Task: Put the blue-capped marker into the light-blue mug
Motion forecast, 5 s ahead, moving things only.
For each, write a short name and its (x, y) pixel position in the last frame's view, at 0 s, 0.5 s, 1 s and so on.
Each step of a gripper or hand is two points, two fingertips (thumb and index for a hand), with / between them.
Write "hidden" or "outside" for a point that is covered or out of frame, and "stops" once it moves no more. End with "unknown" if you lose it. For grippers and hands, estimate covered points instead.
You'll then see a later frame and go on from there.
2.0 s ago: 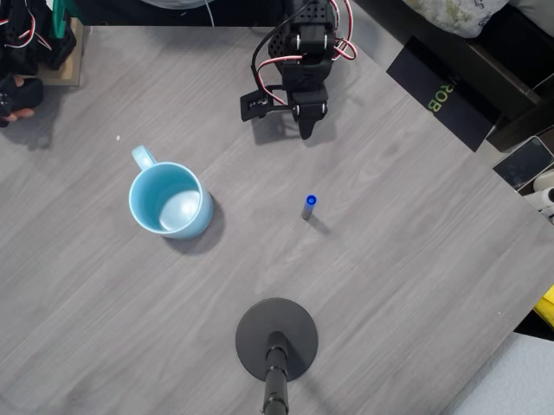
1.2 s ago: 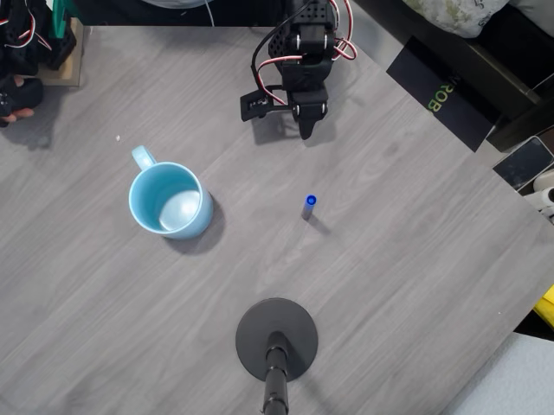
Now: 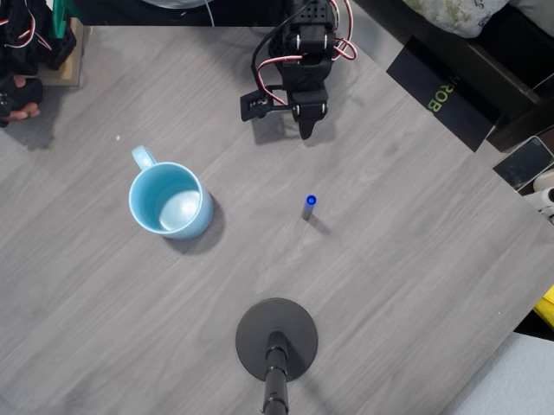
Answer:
operator's hand: (21, 82)/(36, 108) (15, 93)/(12, 113) outside outside outside outside outside outside outside outside outside
gripper: (303, 139)/(303, 139) (291, 143)/(291, 143) (273, 168)/(275, 169) (263, 167)/(270, 169) (302, 161)/(320, 161) (290, 179)/(312, 180) (301, 204)/(321, 204) (299, 208)/(317, 209) (300, 212)/(318, 212) (304, 219)/(309, 219) (299, 220)/(303, 221)

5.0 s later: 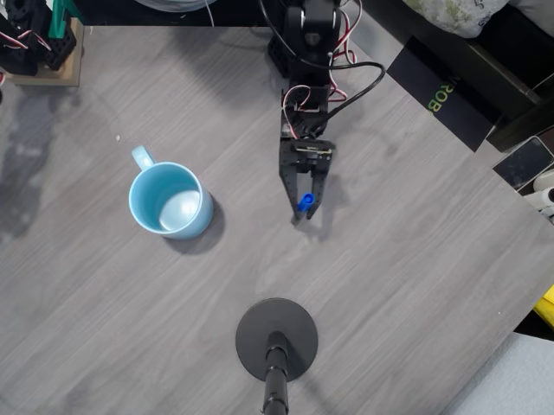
blue-capped marker: (303, 209) (268, 201) (234, 193) (201, 180) (170, 159) (158, 151) (159, 167) (163, 180) (163, 186) (167, 189) (170, 192)
gripper: (301, 220)/(305, 220) (258, 224)/(263, 225) (213, 204)/(218, 206) (190, 186)/(195, 188) (155, 166)/(160, 169) (143, 151)/(148, 154) (143, 171)/(147, 175) (146, 186)/(150, 189) (148, 192)/(152, 195) (150, 196)/(154, 199) (151, 197)/(159, 204)

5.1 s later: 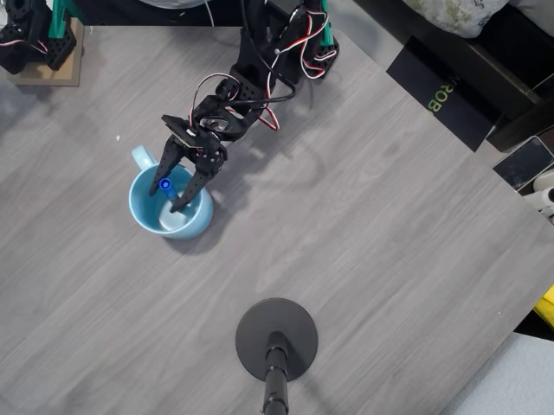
blue-capped marker: (171, 193) (182, 188) (184, 201) (178, 205) stops
operator's hand: outside outside outside outside outside outside (15, 114)/(13, 143) (27, 105)/(28, 133) (35, 92)/(43, 121) (36, 79)/(53, 110) (29, 79)/(42, 110)
gripper: (150, 198)/(168, 212) (148, 196)/(170, 214) (156, 192)/(181, 210) (209, 185)/(231, 195) (261, 187)/(268, 191) (306, 172)/(306, 172) (301, 172)/(301, 172) (313, 161)/(313, 161) (320, 148)/(320, 148) (316, 139)/(316, 139) (318, 138)/(318, 138)

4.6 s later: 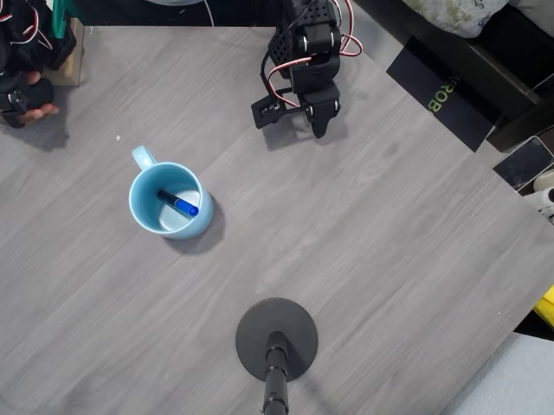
operator's hand: (36, 77)/(54, 108) (28, 80)/(41, 111) (23, 81)/(33, 112) outside outside outside outside outside outside outside outside
gripper: (317, 139)/(317, 139) (318, 138)/(318, 138) (306, 139)/(306, 139) stops

